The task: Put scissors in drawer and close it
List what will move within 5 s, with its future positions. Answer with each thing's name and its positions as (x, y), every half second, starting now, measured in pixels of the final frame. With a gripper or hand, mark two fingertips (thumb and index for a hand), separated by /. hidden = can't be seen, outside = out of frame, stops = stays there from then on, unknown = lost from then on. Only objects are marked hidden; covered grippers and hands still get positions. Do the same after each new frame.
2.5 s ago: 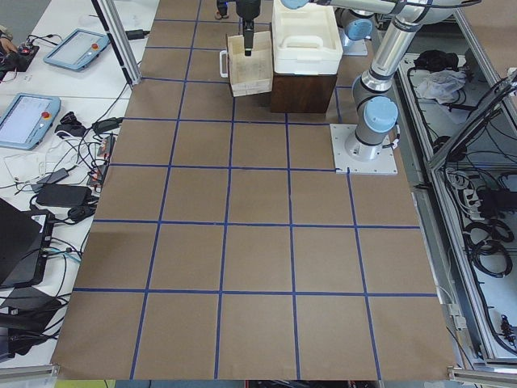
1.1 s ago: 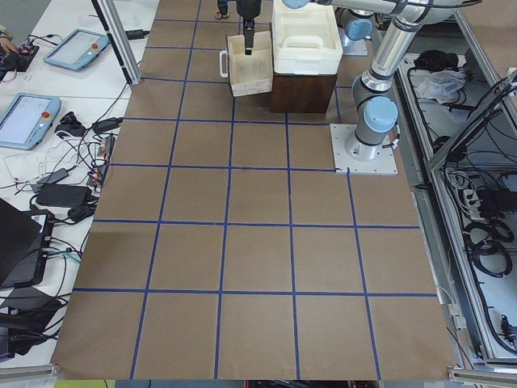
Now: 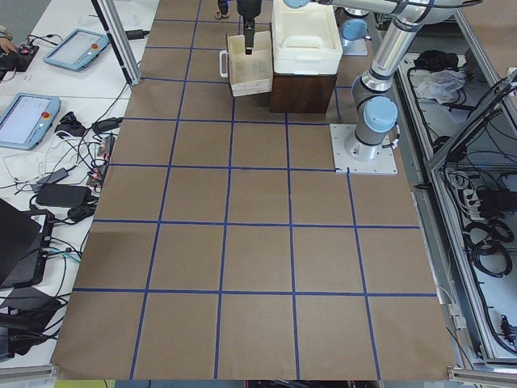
robot's right gripper: outside outside outside outside outside (227, 3)/(212, 0) (228, 8)/(214, 5) (226, 9)/(215, 7) (223, 8)/(218, 7) outside outside

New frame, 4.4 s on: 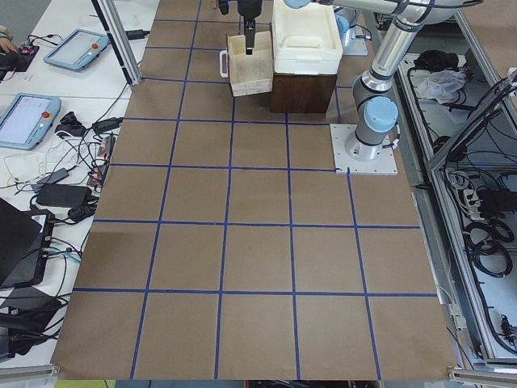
orange-handled scissors: (219, 4) (220, 4) (226, 12) (234, 28) (242, 44) (247, 54) (248, 61) (250, 67) stops
robot's left gripper: (249, 55)/(248, 38) (249, 55)/(248, 38) (249, 55)/(248, 38) (249, 54)/(248, 37) (249, 54)/(249, 37) (250, 54)/(249, 37) (250, 55)/(249, 38) (248, 55)/(247, 38) (244, 46)/(241, 28) (229, 54)/(227, 36) (211, 64)/(209, 48)
robot's right gripper: outside outside (226, 11)/(220, 11) (238, 35)/(232, 35) (246, 49)/(240, 50) (250, 59)/(244, 60) (253, 61)/(246, 62) (250, 45)/(232, 42) (240, 23)/(230, 12) (237, 1)/outside outside

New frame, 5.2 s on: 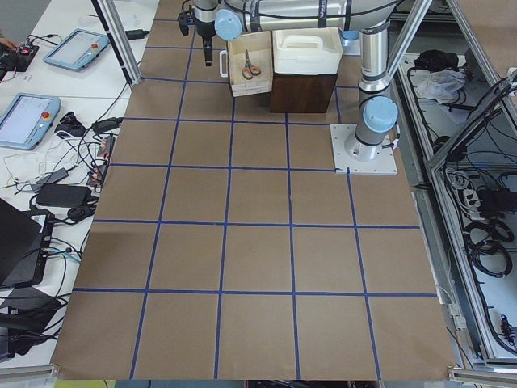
human hand: (14, 45)/(16, 50) (14, 45)/(18, 50) (14, 45)/(18, 50) (14, 45)/(17, 50) (19, 44)/(23, 47) (50, 33)/(59, 31) (81, 22)/(94, 14) (81, 23)/(95, 14) (80, 22)/(94, 13) (80, 22)/(93, 13) (79, 22)/(90, 13)
robot's left gripper: (208, 67)/(206, 52) (208, 74)/(207, 60) (206, 78)/(204, 64) (209, 80)/(207, 67) (213, 79)/(212, 66) (217, 79)/(215, 66) (219, 77)/(218, 64) (222, 75)/(220, 62) (221, 74)/(219, 60) (215, 73)/(213, 59) (216, 75)/(214, 62)

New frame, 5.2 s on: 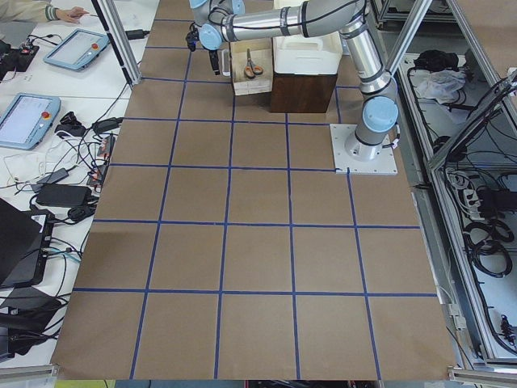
wooden drawer with white handle: (251, 62) (252, 62) (253, 62) (255, 62) (256, 61) (256, 61) (255, 61) (260, 61) stops
human hand: (78, 22)/(88, 13) (69, 26)/(81, 18) outside outside outside outside (15, 48)/(12, 53) outside outside outside outside
robot's left gripper: (218, 75)/(217, 62) (222, 74)/(220, 61) (223, 73)/(222, 60) (225, 70)/(224, 57) (225, 71)/(223, 58) (221, 69)/(220, 56) (222, 66)/(221, 53) (228, 64)/(227, 51) (230, 63)/(229, 50) (233, 62)/(232, 50) (237, 63)/(236, 50)

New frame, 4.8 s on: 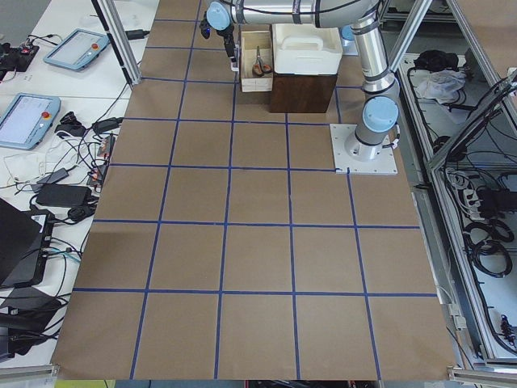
wooden drawer with white handle: (261, 61) (263, 61) (265, 61) (267, 61) (270, 61) (272, 61) (276, 61) (280, 61) (283, 61) (287, 61) (290, 61)
robot's left gripper: (236, 62)/(234, 50) (238, 62)/(237, 50) (241, 63)/(240, 51) (244, 62)/(242, 50) (246, 63)/(245, 51) (249, 64)/(248, 52) (252, 63)/(251, 51) (256, 63)/(255, 52) (260, 63)/(258, 52) (266, 62)/(262, 52) (268, 62)/(264, 52)

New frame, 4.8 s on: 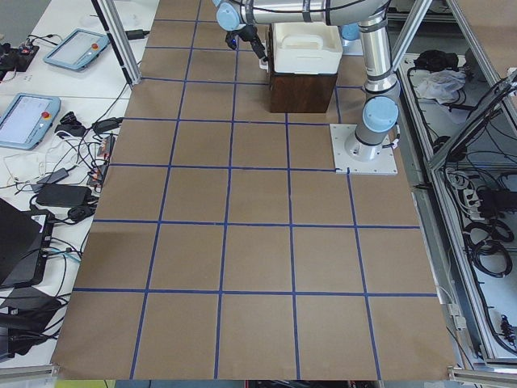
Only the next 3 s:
robot's left gripper: (268, 62)/(264, 52) (270, 62)/(265, 52) (270, 59)/(265, 49) (264, 57)/(259, 47) (243, 58)/(240, 44) (223, 65)/(222, 51) (227, 52)/(227, 36)

